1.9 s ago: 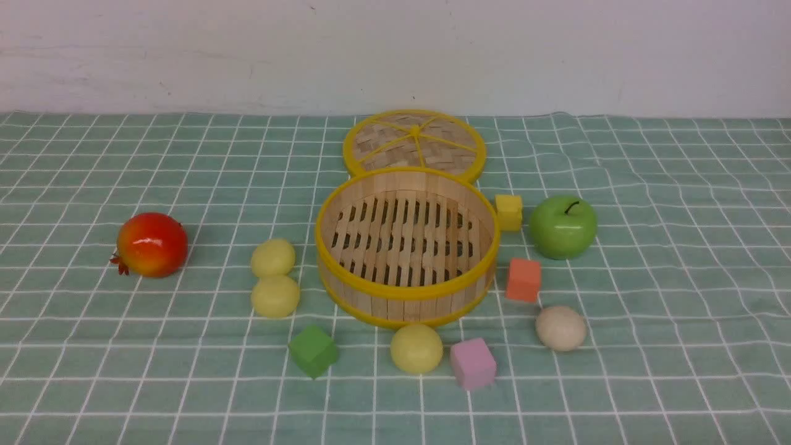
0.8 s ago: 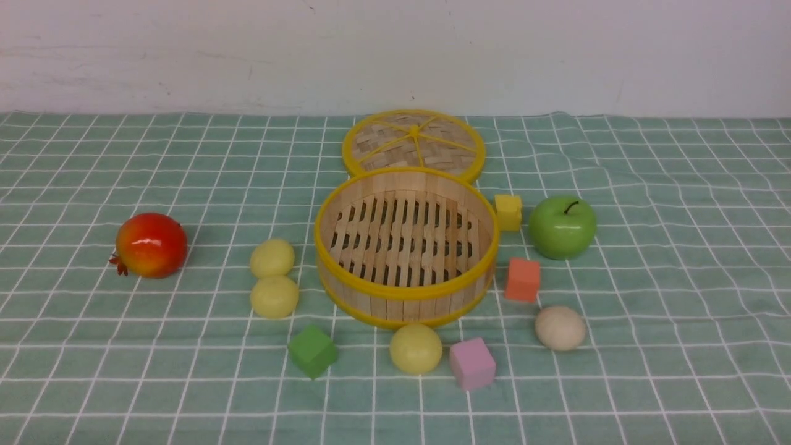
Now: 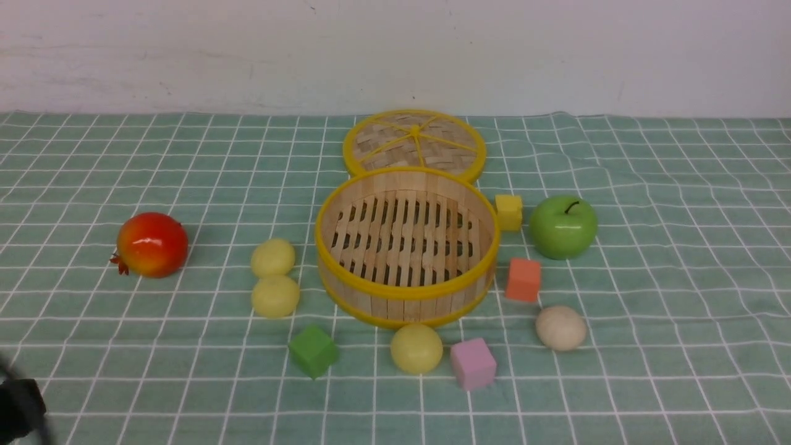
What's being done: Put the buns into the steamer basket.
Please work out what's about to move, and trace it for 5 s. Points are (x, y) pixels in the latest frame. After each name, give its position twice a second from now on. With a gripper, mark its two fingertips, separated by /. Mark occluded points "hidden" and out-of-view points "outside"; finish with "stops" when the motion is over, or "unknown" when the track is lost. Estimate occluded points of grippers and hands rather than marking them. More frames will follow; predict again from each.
yellow bun: (276, 297) (276, 297) (276, 297) (276, 297) (276, 293) (273, 299) (284, 266) (378, 239) (377, 268) stops
robot's left gripper: (0, 358)/(1, 358) (206, 326)/(206, 326) (283, 271)/(287, 271) (271, 268)/(297, 268) (276, 261)/(297, 263) (277, 278)/(292, 279) (273, 219)/(273, 219) (387, 214)/(387, 214) (366, 213)/(392, 216) (246, 209)/(271, 211) (247, 229)/(276, 224)

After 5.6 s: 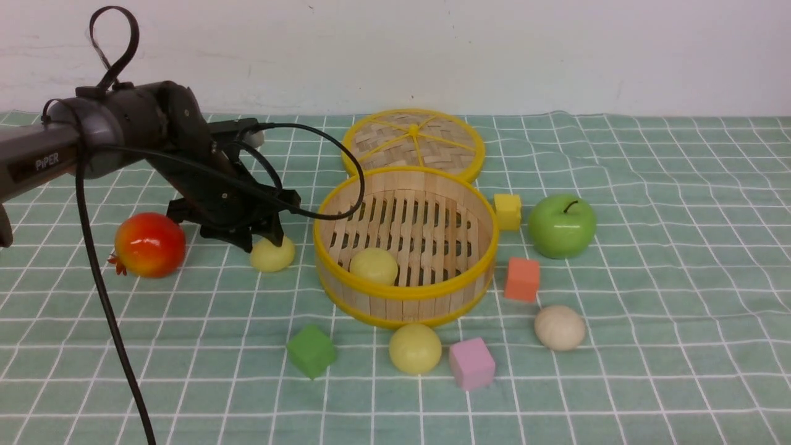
yellow bun: (272, 253) (270, 255) (289, 249) (322, 237) (354, 225) stops
robot's left gripper: (258, 227)/(285, 223) (264, 229)/(277, 227) (269, 233)/(269, 233) (330, 142)/(330, 142) (376, 181)/(376, 181) (340, 156)/(380, 159) (261, 63)/(264, 63) (123, 238)/(123, 238) (133, 262)/(133, 262) (136, 276)/(136, 276) (136, 275)/(136, 275)

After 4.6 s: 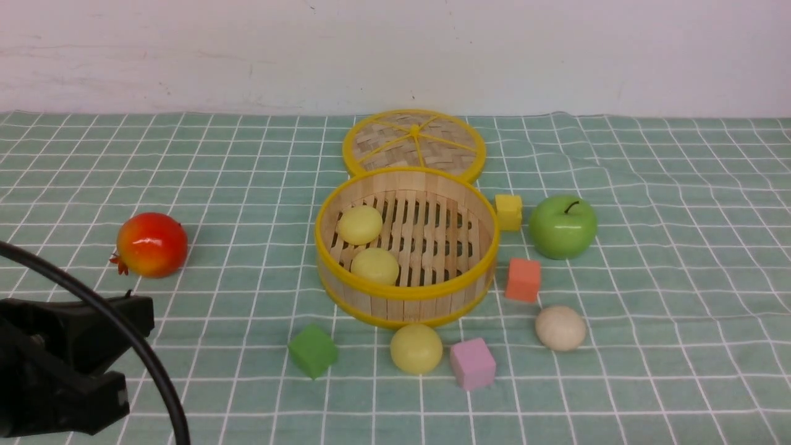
white bun: (561, 328) (561, 328) (561, 328) (561, 328) (561, 328) (539, 314) (458, 259) (432, 258) (431, 260) hidden hidden
robot's left gripper: (136, 276)/(136, 276) (135, 273)/(135, 273) (75, 272)/(75, 272) (72, 354)/(72, 354) (71, 338)/(71, 338) (72, 340)/(73, 340) (71, 334)/(71, 334) stops
robot's right gripper: outside outside (727, 314)/(729, 314) (585, 308)/(594, 305) (543, 316)/(569, 309) (555, 317)/(558, 316) (447, 202)/(450, 201) (412, 244)/(447, 233) (443, 349)/(476, 334) (389, 346)/(418, 335) (395, 348)/(423, 339)

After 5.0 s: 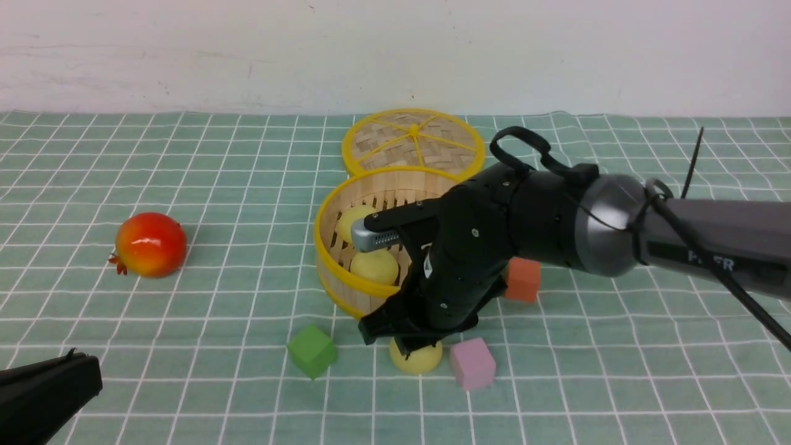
yellow bun: (417, 349) (420, 354) (431, 308) (427, 208) (408, 204) (407, 209) stops
robot's right gripper: (395, 348)/(423, 339) (404, 351)/(417, 346) (426, 329)/(428, 328) (437, 177)/(439, 176) (401, 208)/(418, 202) (492, 172)/(526, 159) (697, 218)/(697, 218) outside outside outside outside

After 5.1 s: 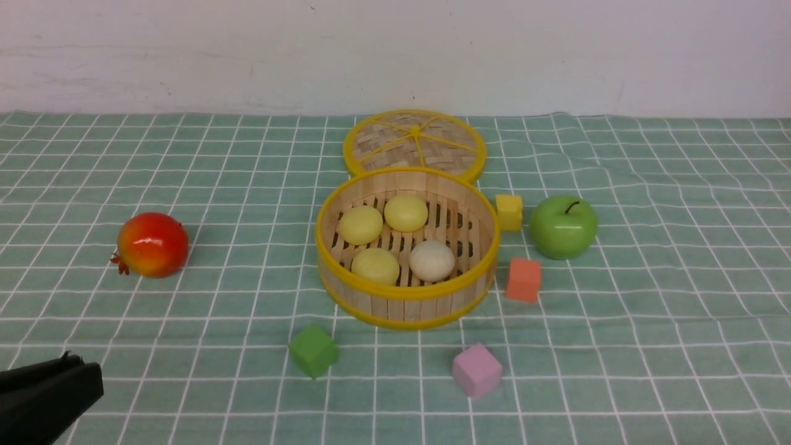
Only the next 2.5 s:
robot's left gripper: (65, 338)/(78, 343) outside outside stops

